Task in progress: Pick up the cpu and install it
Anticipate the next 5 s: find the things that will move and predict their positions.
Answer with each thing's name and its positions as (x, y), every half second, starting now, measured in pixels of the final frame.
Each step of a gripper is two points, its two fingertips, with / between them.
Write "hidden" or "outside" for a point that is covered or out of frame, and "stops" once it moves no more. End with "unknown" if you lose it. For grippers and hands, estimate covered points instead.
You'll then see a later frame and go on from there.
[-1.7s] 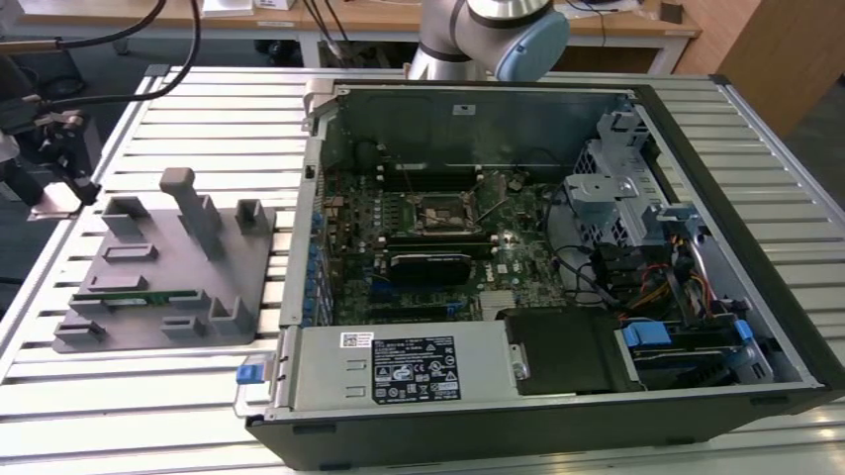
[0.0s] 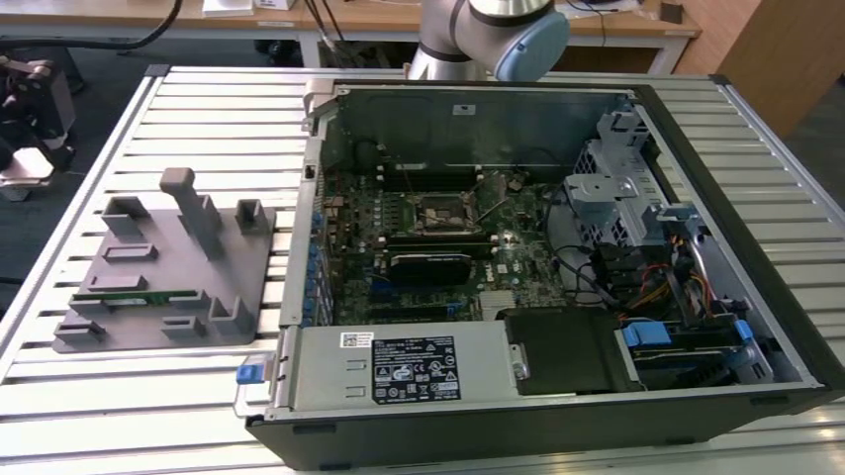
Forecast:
silver square CPU: (25, 166) (12, 149) (2, 130) (17, 127) (39, 127) (64, 127) (88, 127) (113, 128) (132, 128) (147, 128) (162, 128)
gripper: (77, 194)/(29, 196) (66, 179)/(16, 181) (52, 162)/(0, 163) (66, 159)/(14, 161) (92, 159)/(40, 160) (118, 159)/(67, 160) (143, 158)/(93, 160) (164, 158)/(115, 160) (176, 158)/(127, 159) (192, 157)/(143, 159) (206, 157)/(157, 158)

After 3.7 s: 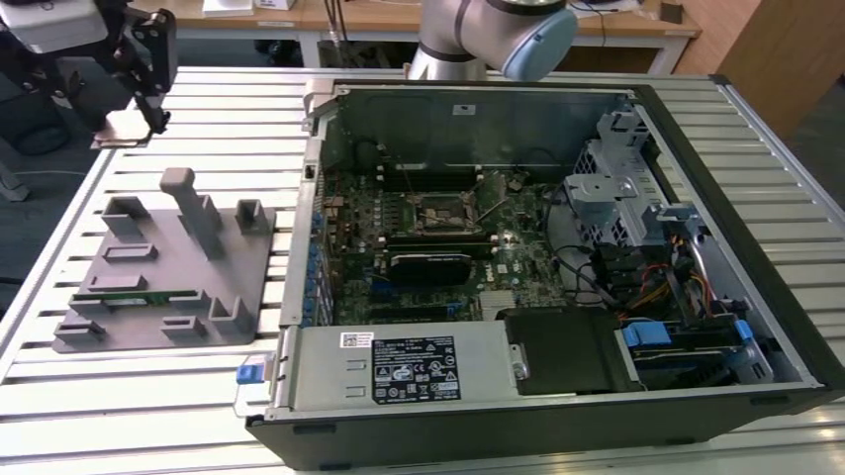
silver square CPU: (123, 128) (138, 128) (153, 128) (169, 128) (184, 128) (197, 128) (215, 128) (230, 128) (244, 128) (259, 128) (275, 128)
gripper: (169, 158)/(120, 160) (182, 158)/(133, 159) (198, 157)/(149, 158) (211, 157)/(162, 158) (223, 156)/(174, 157) (237, 156)/(188, 157) (251, 155)/(204, 156) (266, 155)/(219, 156) (280, 154)/(233, 155) (294, 153)/(247, 155) (307, 153)/(261, 154)

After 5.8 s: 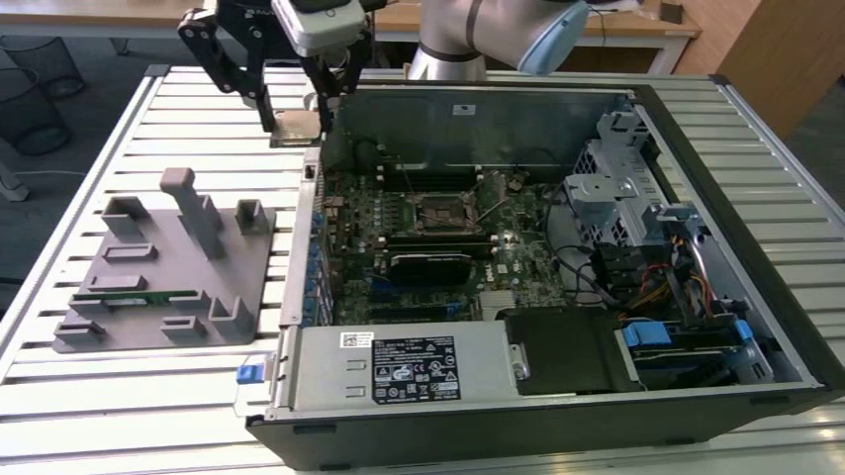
silver square CPU: (296, 128) (312, 128) (331, 128) (351, 126) (369, 123) (387, 119) (403, 117) (420, 116) (436, 115) (446, 115) (445, 117)
gripper: (328, 152)/(282, 154) (342, 152)/(296, 153) (362, 151)/(316, 152) (377, 149)/(332, 150) (393, 144)/(349, 145) (408, 139)/(365, 140) (427, 136)/(384, 137) (448, 134)/(406, 135) (461, 133)/(419, 134) stops

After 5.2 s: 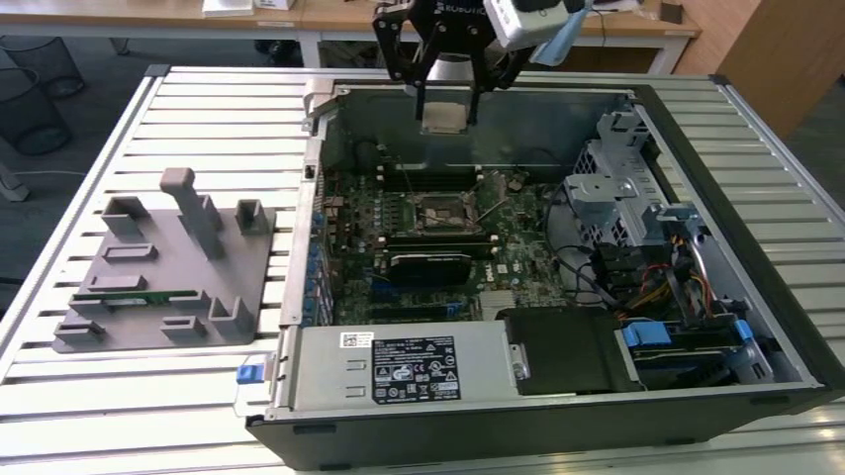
silver square CPU: (445, 117) (444, 119) (444, 120) (444, 122) (444, 123) (444, 127) (444, 130) stops
gripper: (464, 138)/(422, 136) (464, 140)/(422, 135) (464, 142)/(423, 135) (464, 145)/(424, 135) (464, 148)/(425, 136) (464, 152)/(427, 138) (464, 157)/(429, 141) (464, 159)/(430, 142) stops

